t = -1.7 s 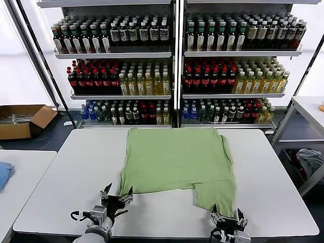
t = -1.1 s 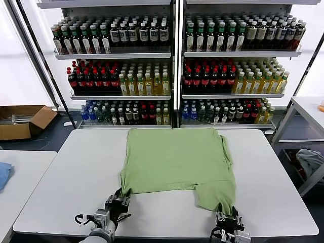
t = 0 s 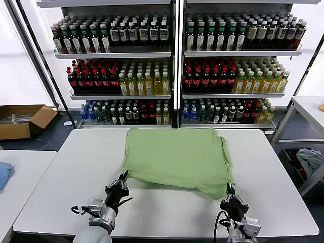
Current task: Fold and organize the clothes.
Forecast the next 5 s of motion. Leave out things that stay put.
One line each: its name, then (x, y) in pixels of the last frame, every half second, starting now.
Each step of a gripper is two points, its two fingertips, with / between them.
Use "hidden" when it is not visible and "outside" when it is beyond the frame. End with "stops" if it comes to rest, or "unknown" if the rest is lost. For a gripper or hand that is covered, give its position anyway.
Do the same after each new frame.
light green shirt: (179, 158) (177, 154) (176, 149) (175, 147) (175, 148) (175, 148) (175, 148) (175, 148) (175, 151) (177, 164) (177, 181)
robot's left gripper: (125, 171)/(126, 171) (128, 154)/(129, 154) (130, 145)/(131, 145) (124, 143)/(131, 143) (116, 147)/(133, 146) (115, 155)/(132, 154) (116, 158)/(133, 158) (122, 162)/(129, 163) (122, 165)/(123, 165) (114, 176)/(116, 176) (113, 202)/(115, 202)
robot's right gripper: (232, 178)/(230, 178) (226, 154)/(224, 154) (215, 145)/(214, 145) (214, 139)/(204, 137) (228, 147)/(210, 142) (239, 160)/(220, 156) (238, 165)/(222, 161) (231, 166)/(226, 165) (230, 168)/(229, 167) (240, 189)/(238, 189) (244, 212)/(236, 210)

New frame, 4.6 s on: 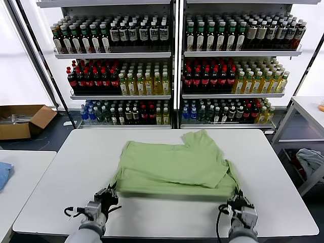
light green shirt: (177, 168) (177, 185) (177, 185) (177, 185) (177, 185) (177, 185) (177, 185) (177, 185) (177, 184) (174, 183) (172, 183)
robot's left gripper: (114, 181)/(115, 181) (113, 203)/(116, 204) (105, 183)/(122, 185) (110, 151)/(130, 153) (114, 148)/(131, 150) (116, 149)/(133, 151) (118, 152)/(134, 154) (122, 156)/(134, 157) (129, 158)/(132, 159) (126, 153)/(127, 153) (123, 148)/(124, 148)
robot's right gripper: (241, 196)/(239, 196) (247, 212)/(236, 209) (256, 180)/(232, 176) (226, 142)/(207, 144) (219, 134)/(202, 135) (216, 137)/(200, 138) (215, 141)/(199, 141) (211, 144)/(201, 144) (208, 145)/(206, 145) (207, 135)/(206, 135) (209, 139)/(207, 139)

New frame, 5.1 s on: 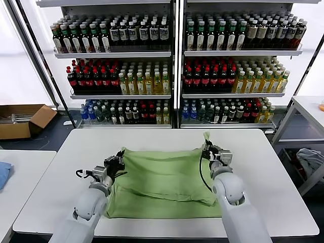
light green shirt: (171, 183) (170, 191) (171, 193) (172, 196) (174, 197) (174, 197) (166, 196) (148, 192) (129, 189) (99, 183) (96, 182)
robot's left gripper: (122, 150)/(123, 150) (121, 162)/(122, 162) (121, 178)/(122, 178) (121, 185)/(122, 185) (116, 176)/(128, 178) (104, 179)/(125, 181) (105, 190)/(125, 189) (111, 192)/(120, 192) (101, 187)/(102, 187) (34, 162)/(36, 162) (61, 159)/(63, 159)
robot's right gripper: (210, 143)/(209, 143) (220, 166)/(219, 166) (224, 181)/(223, 181) (223, 187)/(221, 187) (238, 184)/(223, 182) (245, 176)/(222, 173) (243, 176)/(219, 173) (243, 173)/(220, 171) (242, 171)/(219, 168) (237, 169)/(214, 167) (244, 172)/(221, 169)

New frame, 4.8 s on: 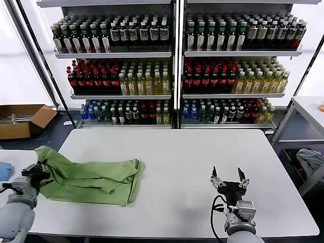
light green shirt: (90, 181) (105, 182) (114, 182) (120, 183) (122, 183) (122, 183) (122, 183) (122, 183) (123, 183) (124, 183) (105, 180)
robot's left gripper: (40, 157)/(41, 157) (96, 162)/(98, 162) (126, 167)/(127, 168) (139, 172)/(147, 175) (149, 179)/(165, 186) (129, 161)/(149, 167) (95, 158)/(114, 162) (93, 166)/(111, 168) (92, 171)/(109, 173) (100, 175)/(107, 176) (88, 172)/(89, 172)
robot's right gripper: (240, 170)/(217, 167) (250, 176)/(226, 172) (253, 181)/(229, 177) (248, 182)/(225, 178) (250, 182)/(226, 178) (246, 178)/(222, 176) (239, 178)/(216, 176) (235, 179)/(212, 178) (233, 178)/(211, 177) (234, 177)/(211, 175) (234, 174)/(212, 173)

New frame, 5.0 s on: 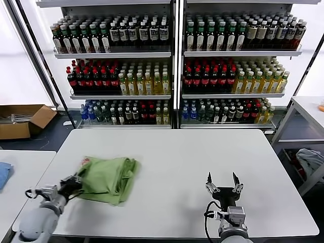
light green shirt: (105, 180) (70, 173) (75, 167) (118, 175) (134, 177) (138, 177) (140, 178) (140, 178) (141, 178) (149, 178) (175, 178)
robot's left gripper: (88, 172)/(89, 172) (27, 149)/(29, 149) (81, 157)/(82, 158) (139, 165)/(140, 165) (159, 161)/(167, 163) (137, 154)/(155, 159) (109, 153)/(129, 156) (103, 156)/(124, 158) (103, 157)/(123, 159) (103, 157)/(123, 158) (108, 158)/(128, 159)
robot's right gripper: (234, 174)/(212, 173) (232, 173)/(209, 172) (240, 179)/(217, 177) (244, 183)/(221, 181) (236, 182)/(213, 180) (206, 176)/(187, 174) (179, 175)/(162, 174) (173, 179)/(160, 178) (172, 177)/(169, 177) (179, 176)/(178, 176) (211, 168)/(210, 168)

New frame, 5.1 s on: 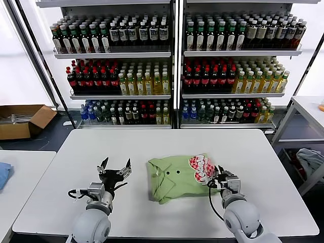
robot's left gripper: (108, 158)/(128, 159) (110, 163)/(131, 163) (111, 165)/(131, 166) (111, 167)/(131, 167) (109, 167)/(130, 168) (109, 169)/(130, 170) (110, 170)/(130, 171) (111, 170)/(131, 171) (109, 169)/(130, 170) (108, 166)/(129, 165) (104, 166)/(125, 165)
robot's right gripper: (218, 167)/(216, 167) (215, 173)/(202, 175) (219, 187)/(198, 185) (216, 192)/(196, 190) (216, 188)/(195, 185) (215, 164)/(195, 162) (208, 160)/(190, 158) (207, 165)/(190, 163) (209, 160)/(191, 158) (235, 168)/(214, 169) (241, 176)/(219, 177)

